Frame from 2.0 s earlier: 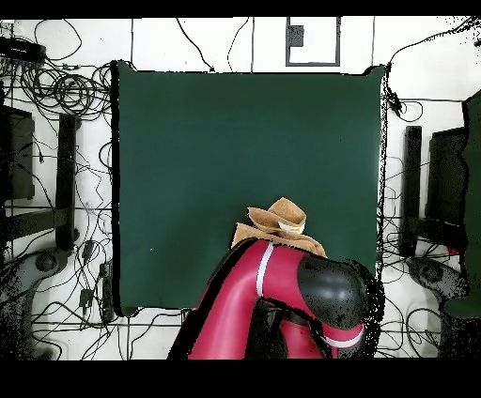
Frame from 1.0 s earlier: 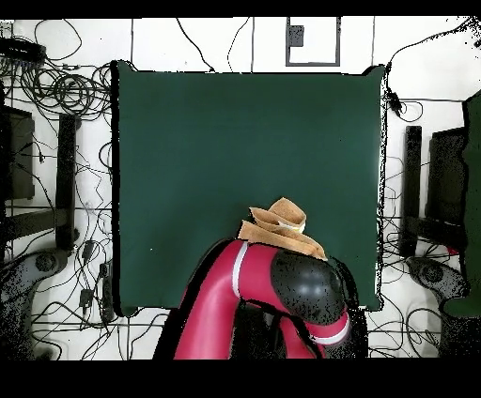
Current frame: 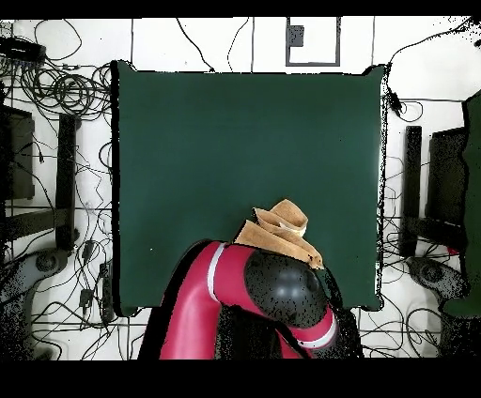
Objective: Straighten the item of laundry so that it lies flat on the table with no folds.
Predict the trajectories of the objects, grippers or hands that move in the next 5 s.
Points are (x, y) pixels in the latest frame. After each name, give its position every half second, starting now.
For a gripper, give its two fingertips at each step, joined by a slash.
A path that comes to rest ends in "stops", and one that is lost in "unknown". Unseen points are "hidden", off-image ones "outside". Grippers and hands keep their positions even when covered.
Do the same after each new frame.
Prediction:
tan towel: (279, 237) (276, 240) (275, 241) (276, 243) (278, 246) (283, 252) (290, 258) (295, 264) (295, 267) (298, 270) (303, 275)
red gripper with black fingers: (270, 269)/(274, 268) (280, 274)/(285, 273) (290, 278)/(295, 277) (292, 283)/(296, 282) (290, 292)/(295, 291) (294, 304)/(298, 303) (299, 315)/(304, 314) (304, 323)/(308, 322) (308, 324)/(313, 324) (313, 327)/(317, 326) (316, 336)/(321, 334)

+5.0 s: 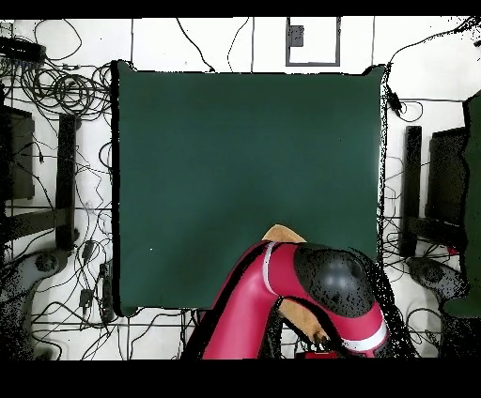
red gripper with black fingers: (316, 336)/(321, 334) (318, 337)/(322, 336) (315, 337)/(320, 336) (314, 338)/(318, 337) (312, 339)/(316, 337) (313, 337)/(317, 336) (311, 335)/(316, 333) (308, 330)/(313, 329) (305, 327)/(310, 325) (299, 322)/(305, 321) (290, 319)/(307, 316)

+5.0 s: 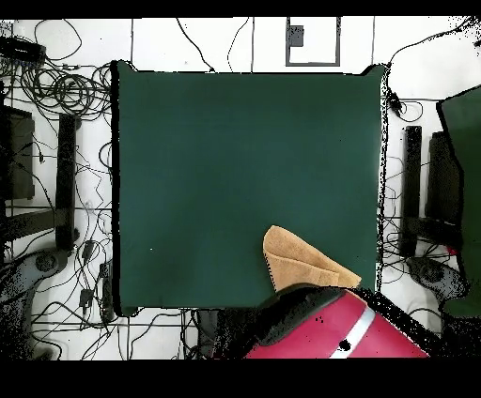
red gripper with black fingers: (290, 319)/(307, 316) (287, 316)/(304, 314) (281, 308)/(299, 306) (278, 302)/(296, 301) (277, 301)/(296, 300) (279, 300)/(297, 301) (284, 301)/(303, 302) (290, 296)/(309, 297) (288, 282)/(308, 283) (285, 269)/(305, 270) (287, 266)/(306, 268)

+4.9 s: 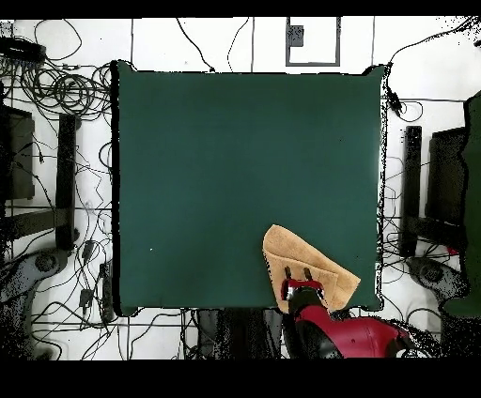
red gripper with black fingers: (286, 267)/(306, 268) (288, 266)/(307, 267) (284, 258)/(303, 258) (280, 263)/(297, 262) (285, 266)/(290, 265) (290, 263)/(295, 263) (293, 261)/(298, 261) (294, 258)/(299, 257) (290, 261)/(295, 260) stops

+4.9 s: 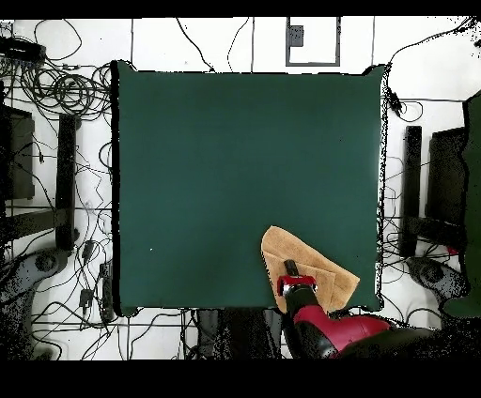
red gripper with black fingers: (286, 261)/(292, 260) (287, 261)/(292, 260) (286, 259)/(292, 258) (290, 253)/(295, 252) (289, 247)/(294, 246) (288, 246)/(293, 244) (288, 245)/(293, 244) (288, 244)/(293, 242) (288, 243)/(294, 241) (288, 241)/(294, 239) (288, 239)/(294, 237)

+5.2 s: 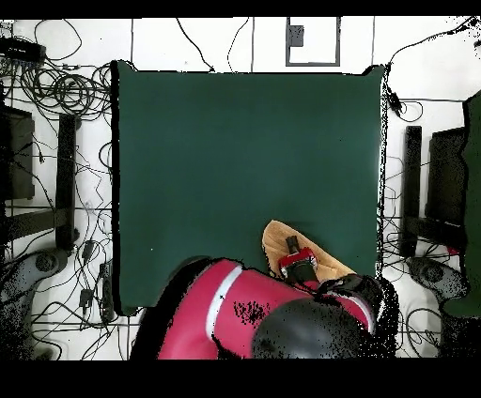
red gripper with black fingers: (289, 238)/(295, 237) (290, 237)/(296, 236) (292, 237)/(298, 236) (292, 237)/(298, 235) (292, 237)/(298, 235) (292, 237)/(298, 235) (293, 236)/(299, 234) (293, 236)/(299, 234) (330, 259)/(336, 259) (347, 272)/(353, 273) (315, 266)/(322, 265)

